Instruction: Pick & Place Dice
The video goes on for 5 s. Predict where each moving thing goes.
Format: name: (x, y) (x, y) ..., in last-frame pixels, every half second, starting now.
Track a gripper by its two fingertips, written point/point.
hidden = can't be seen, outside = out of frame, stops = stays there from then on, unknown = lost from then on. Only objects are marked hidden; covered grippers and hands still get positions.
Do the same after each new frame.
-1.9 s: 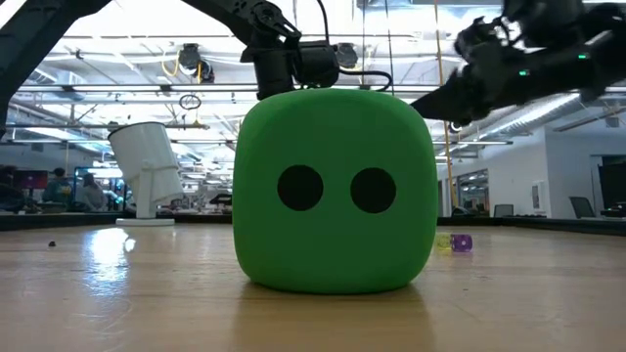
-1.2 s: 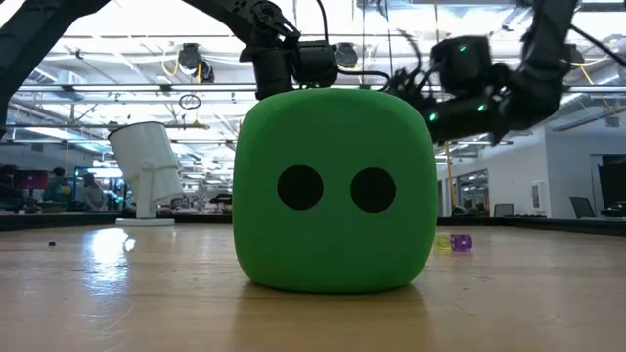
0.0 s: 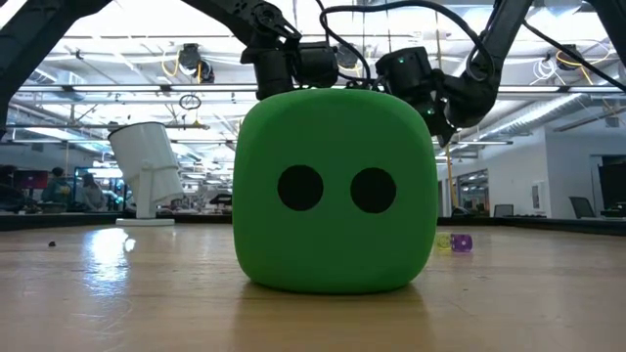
robot's left gripper: (307, 178)/(295, 178) (307, 167)/(289, 164) (308, 163)/(292, 159) (316, 172)/(299, 171) (324, 168)/(303, 168) (328, 167)/(306, 166) (318, 170)/(294, 171) (313, 174)/(295, 171) (314, 168)/(304, 162) (310, 174)/(295, 175) (325, 164)/(307, 169)
robot's right gripper: (301, 163)/(301, 163) (305, 175)/(305, 175) (305, 170)/(305, 170) (310, 131)/(310, 131) (307, 133)/(307, 133) (310, 141)/(310, 141) (314, 153)/(314, 153) (317, 146)/(317, 146) (334, 123)/(334, 123) (323, 136)/(323, 136) (315, 124)/(315, 124)

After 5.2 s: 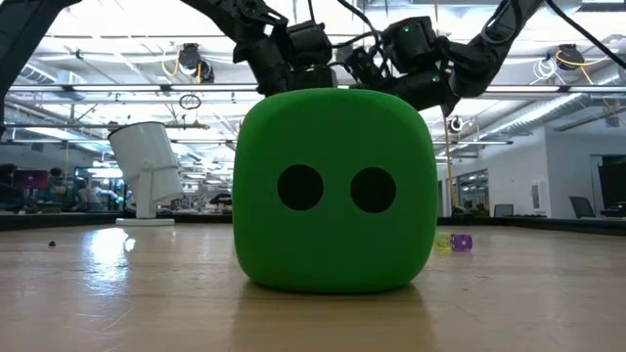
robot's left gripper: (330, 159)/(313, 162) (327, 154)/(308, 154) (326, 150)/(302, 147) (319, 153)/(297, 152) (316, 155)/(296, 152) (323, 153)/(297, 153) (318, 155)/(292, 156) (319, 151)/(290, 149) (309, 141)/(278, 135) (310, 111)/(282, 85) (307, 121)/(282, 97)
robot's right gripper: (306, 129)/(306, 129) (309, 138)/(309, 138) (314, 150)/(314, 150) (319, 161)/(319, 161) (314, 112)/(314, 112) (307, 121)/(307, 121) (303, 134)/(303, 134) (308, 138)/(308, 138) (316, 130)/(316, 130) (310, 110)/(310, 110) (326, 104)/(326, 104)

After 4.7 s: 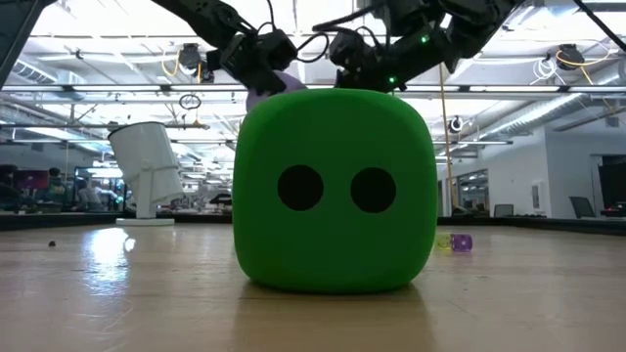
robot's left gripper: (311, 112)/(284, 89) (307, 122)/(283, 99) (313, 117)/(287, 95) (325, 112)/(299, 95) (321, 119)/(298, 103) (312, 156)/(292, 149) (309, 158)/(290, 150) (311, 156)/(300, 137) (306, 162)/(302, 147) (299, 165)/(293, 159) (303, 165)/(299, 158)
robot's right gripper: (315, 110)/(315, 110) (315, 97)/(315, 97) (298, 79)/(298, 79) (304, 102)/(304, 102) (304, 135)/(304, 135) (311, 151)/(311, 151) (316, 156)/(316, 156) (320, 162)/(320, 162) (327, 168)/(327, 168) (330, 167)/(330, 167) (332, 150)/(332, 150)

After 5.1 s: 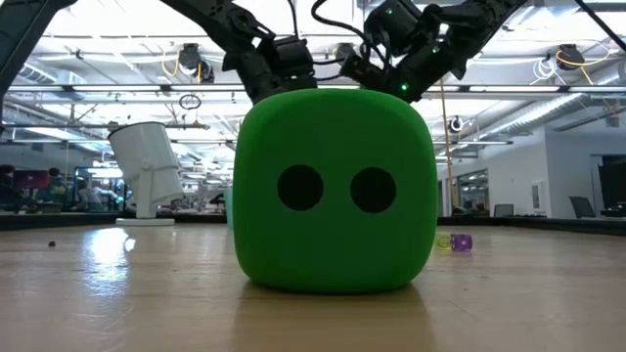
translucent teal plastic container: (317, 207) (311, 207) (310, 207) (313, 207) (319, 207) (324, 207) (327, 207) hidden hidden hidden (344, 206)
robot's left gripper: (306, 165)/(303, 157) (321, 161)/(299, 154) (323, 149)/(296, 139) (291, 175)/(276, 172) (285, 194)/(273, 198) (293, 205)/(279, 203) (303, 197)/(279, 194) (297, 186)/(265, 192) (305, 203)/(275, 210) (307, 202)/(277, 208) (306, 203)/(266, 206)
robot's right gripper: (329, 145)/(329, 145) (314, 124)/(314, 124) (317, 135)/(317, 135) (332, 134)/(332, 134) (366, 174)/(366, 174) (388, 161)/(388, 161) (385, 118)/(385, 118) (378, 111)/(378, 111) (331, 131)/(331, 131) (292, 127)/(292, 127) (298, 155)/(298, 155)

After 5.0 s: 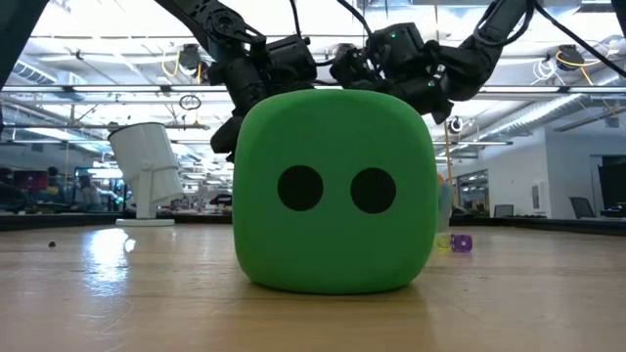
translucent teal plastic container: (344, 206) (336, 206) (329, 206) (329, 206) (333, 206) (334, 206) (332, 206) (333, 206) (341, 206) stops
robot's left gripper: (306, 203)/(266, 206) (301, 189)/(264, 194) (302, 180)/(266, 185) (316, 140)/(281, 141) (321, 125)/(292, 127) (321, 125)/(293, 130) (332, 86)/(315, 93) (309, 103)/(297, 104) (261, 97)/(254, 77) (218, 182)/(231, 178) (214, 187)/(228, 188)
robot's right gripper: (298, 155)/(298, 155) (304, 171)/(304, 171) (308, 176)/(308, 176) (306, 175)/(306, 175) (310, 180)/(310, 180) (312, 184)/(312, 184) (316, 193)/(316, 193) (315, 177)/(315, 177) (328, 88)/(328, 88) (398, 125)/(398, 125) (406, 144)/(406, 144)

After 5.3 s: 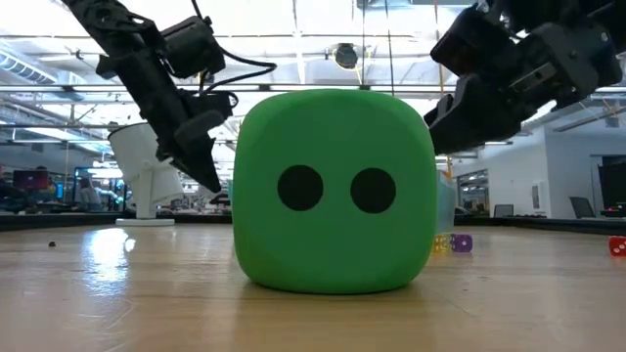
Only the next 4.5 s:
translucent teal plastic container: (341, 206) (338, 206) (344, 206) (348, 206) (349, 206) (349, 206) (349, 206) (354, 206) stops
robot's left gripper: (223, 190)/(224, 190) (240, 203)/(240, 203) (257, 214)/(258, 213) (241, 203)/(241, 202) (251, 94)/(251, 93) (312, 100)/(311, 100) (319, 147)/(319, 147) (330, 126)/(330, 126) (345, 153)/(345, 153) (366, 165)/(366, 165)
robot's right gripper: (407, 149)/(407, 149) (410, 187)/(410, 187) (417, 215)/(417, 215) (411, 180)/(411, 180) (416, 133)/(416, 133) (455, 152)/(455, 152) (459, 149)/(459, 149) (459, 149)/(459, 149) (462, 161)/(462, 161) (458, 182)/(458, 182)

